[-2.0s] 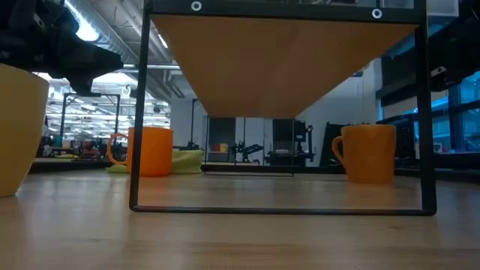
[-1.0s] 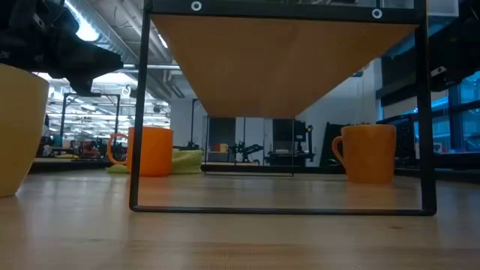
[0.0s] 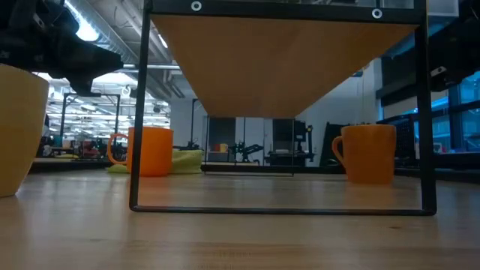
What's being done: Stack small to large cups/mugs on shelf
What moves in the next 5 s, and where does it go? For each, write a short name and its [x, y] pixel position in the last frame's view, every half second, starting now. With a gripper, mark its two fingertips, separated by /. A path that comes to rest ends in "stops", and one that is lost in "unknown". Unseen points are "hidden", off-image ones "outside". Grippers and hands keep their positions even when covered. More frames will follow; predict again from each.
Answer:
robot's left gripper: [121, 65]/[119, 60] [123, 55]/[121, 50] [124, 46]/[122, 40] [122, 29]/[120, 22] [120, 20]/[117, 12] [120, 20]/[117, 12] [120, 20]/[118, 13] [118, 7]/outside [102, 4]/[101, 3] outside outside
robot's right gripper: [444, 28]/[419, 45] [444, 28]/[419, 45] [444, 28]/[419, 45] [444, 28]/[419, 45] [444, 29]/[419, 44] [436, 25]/[413, 38] outside/[420, 6] outside outside outside outside

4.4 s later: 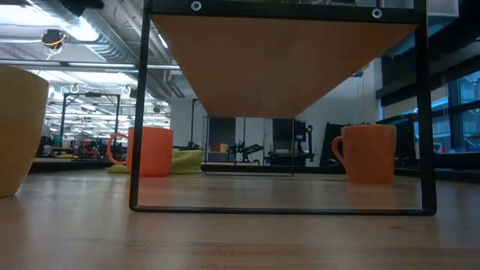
robot's left gripper: [104, 7]/[104, 7] outside outside [56, 19]/[55, 18] [17, 30]/[11, 23] [4, 47]/outside [66, 10]/outside outside outside outside [123, 4]/outside
robot's right gripper: outside outside outside outside outside outside outside outside outside [349, 46]/[365, 55] [385, 89]/[408, 95]

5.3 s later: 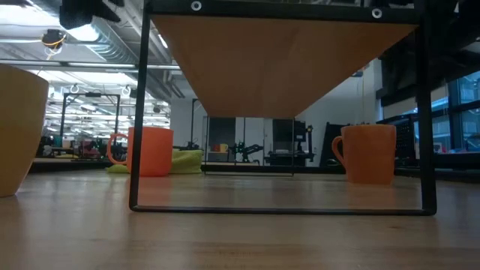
tapered orange mug: [367, 154] [367, 154] [367, 154] [368, 154] [370, 154] [371, 153] [373, 146] [364, 101] [337, 44] [309, 20] [283, 17]
robot's left gripper: [119, 22]/[121, 9] [103, 44]/[106, 34] [95, 52]/[97, 44] stops
robot's right gripper: [388, 95]/[414, 100] [369, 109]/[396, 115] [374, 127]/[401, 128] [385, 133]/[400, 133] [383, 138]/[396, 139] [387, 138]/[389, 138] [384, 132]/[387, 132] [371, 85]/[373, 86] [352, 34]/[354, 35] [306, 24]/[309, 26] [277, 2]/[279, 4]

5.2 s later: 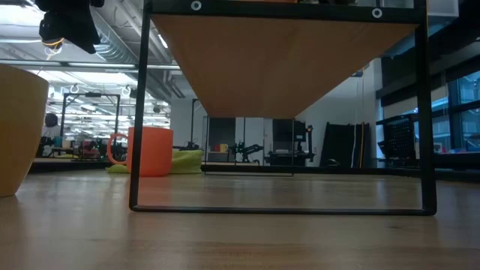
tapered orange mug: [273, 15] [269, 18] [265, 19] [259, 20] [253, 21] [253, 21] hidden hidden hidden hidden hidden
robot's right gripper: [278, 1]/[280, 3] [270, 11]/[272, 13] [265, 22]/[267, 24] [260, 28]/[262, 30] [259, 34]/[261, 36] [263, 36]/[265, 38] [263, 36]/[265, 38] [259, 40]/[262, 42] [263, 42]/[265, 44] [262, 41]/[268, 46] [253, 25]/[263, 34]

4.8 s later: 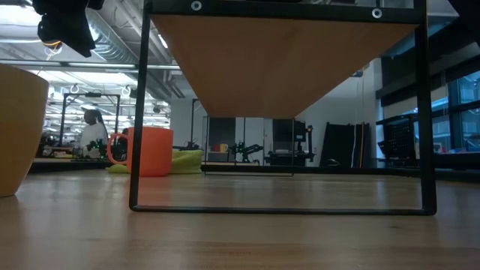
bright orange straight mug: [147, 151] [147, 151] [147, 151] [147, 151] [147, 151] [147, 151] [146, 151] [146, 141] [160, 102] hidden hidden
robot's left gripper: [90, 56]/[93, 50] [87, 54]/[86, 46] [53, 87]/[51, 80] [121, 89]/[117, 86] [135, 115]/[135, 112] [143, 132]/[143, 130] [152, 136]/[152, 135] [147, 141]/[146, 141] [174, 80]/[174, 80] [224, 46]/[224, 46] [246, 77]/[246, 77]
robot's right gripper: [260, 38]/[268, 45] [250, 4]/[260, 14] outside/[266, 6] outside/[266, 5] outside/[272, 3] outside/[276, 4] outside/[276, 4] [272, 1]/[283, 7] outside/[291, 1] outside outside

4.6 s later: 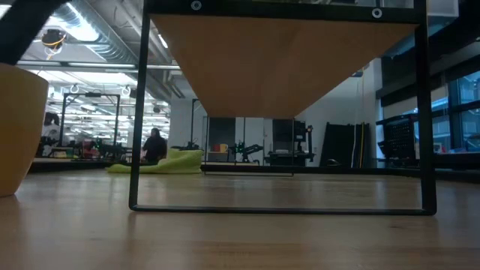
robot's left gripper: [232, 50]/[232, 50] [248, 76]/[248, 76] [253, 75]/[253, 75] [255, 69]/[256, 68] [242, 47]/[243, 45] outside [87, 27]/[84, 17] [5, 52]/[1, 42] outside outside outside

